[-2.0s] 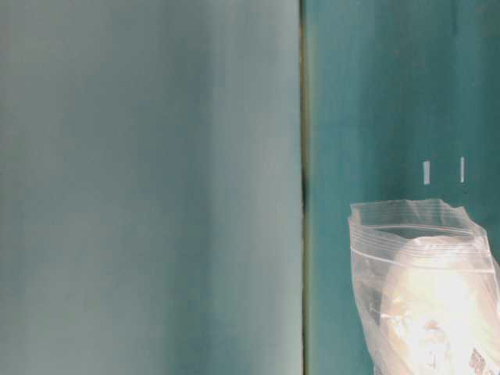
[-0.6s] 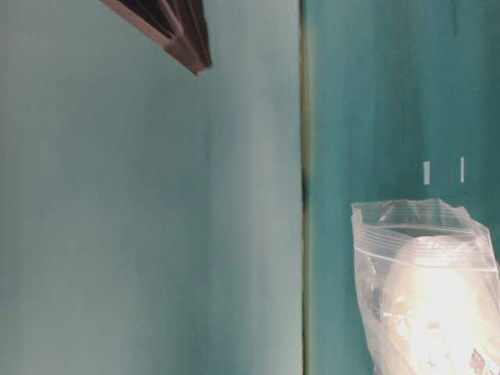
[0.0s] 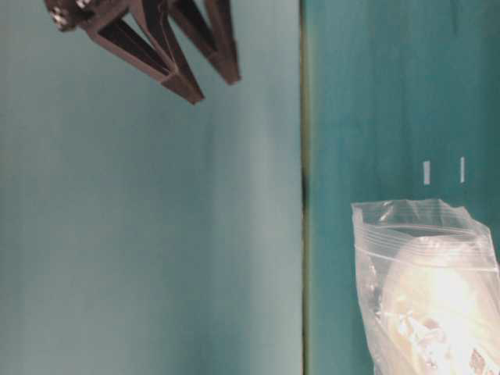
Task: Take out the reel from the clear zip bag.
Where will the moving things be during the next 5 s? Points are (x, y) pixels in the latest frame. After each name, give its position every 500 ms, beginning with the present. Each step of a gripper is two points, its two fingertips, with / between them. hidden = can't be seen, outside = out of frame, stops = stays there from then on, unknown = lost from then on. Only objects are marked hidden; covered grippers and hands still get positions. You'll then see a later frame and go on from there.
black robot gripper: (198, 102)/(235, 82) (214, 114)/(253, 91) (215, 114)/(254, 91) (215, 114)/(254, 91) (215, 114)/(255, 91) (231, 116)/(269, 90) (271, 120)/(308, 90) (312, 124)/(346, 89) (348, 144)/(379, 108) (380, 174)/(406, 141) (413, 205)/(433, 173)

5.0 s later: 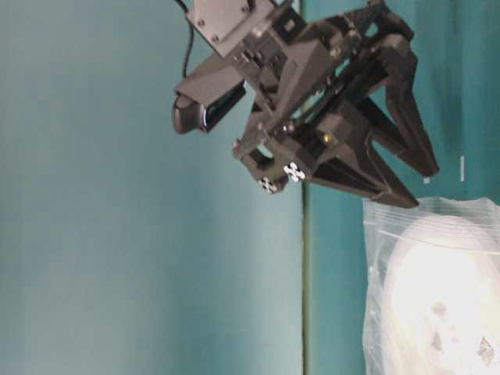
white component reel: (442, 313) (442, 314) (442, 317) (442, 322) (442, 324) (441, 326) (439, 325) (441, 318) (443, 299) (445, 280) (444, 225)
black robot gripper: (413, 205)/(434, 173) (412, 226)/(432, 199) (416, 243)/(437, 219) (413, 252)/(435, 229) (409, 251)/(431, 233) (399, 250)/(421, 238) (393, 255)/(404, 247) (413, 243)/(423, 235) (415, 214)/(424, 207) (416, 186)/(424, 178) (411, 130)/(419, 122)

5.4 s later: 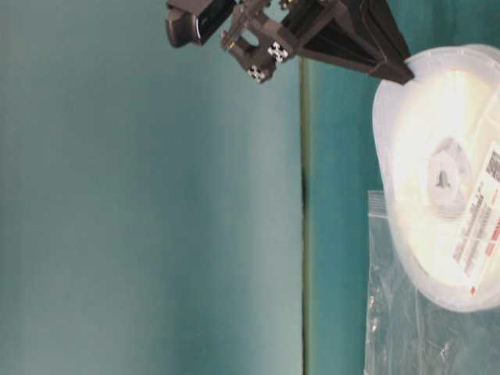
white component reel: (444, 177) (440, 139) (434, 108) (436, 87) (436, 71) (437, 54) (437, 53) (442, 50) stops
black robot gripper: (407, 82)/(414, 74) (398, 48)/(406, 40) (388, 15)/(396, 7) outside outside outside outside outside outside outside outside

